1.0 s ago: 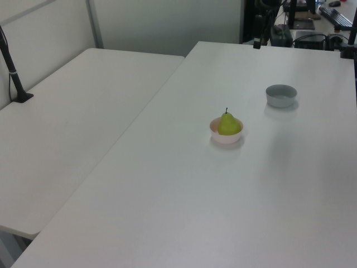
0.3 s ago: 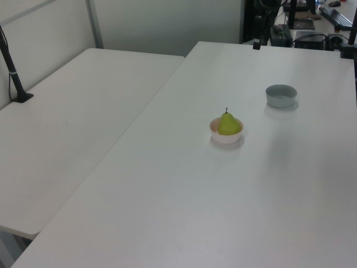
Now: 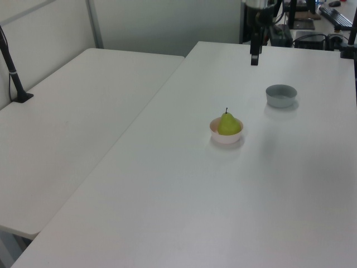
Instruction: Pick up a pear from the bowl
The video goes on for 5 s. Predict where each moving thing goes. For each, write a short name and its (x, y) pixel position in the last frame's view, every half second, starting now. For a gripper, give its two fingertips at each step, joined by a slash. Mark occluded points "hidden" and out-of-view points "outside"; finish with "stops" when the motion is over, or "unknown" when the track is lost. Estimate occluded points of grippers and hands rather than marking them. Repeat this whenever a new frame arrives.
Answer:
green pear: (229, 125) (229, 125) (229, 125) (229, 125) (229, 126) (228, 122) (227, 105) (236, 81) (238, 81) (238, 84) (238, 85)
gripper: (258, 54)/(254, 65) (243, 73)/(238, 85) (230, 97)/(223, 109) (228, 107)/(222, 122) (232, 116)/(228, 127) (231, 117)/(228, 125) (230, 97)/(226, 105) (240, 72)/(236, 79) (241, 72)/(237, 78) (243, 77)/(239, 83) (244, 74)/(238, 83)

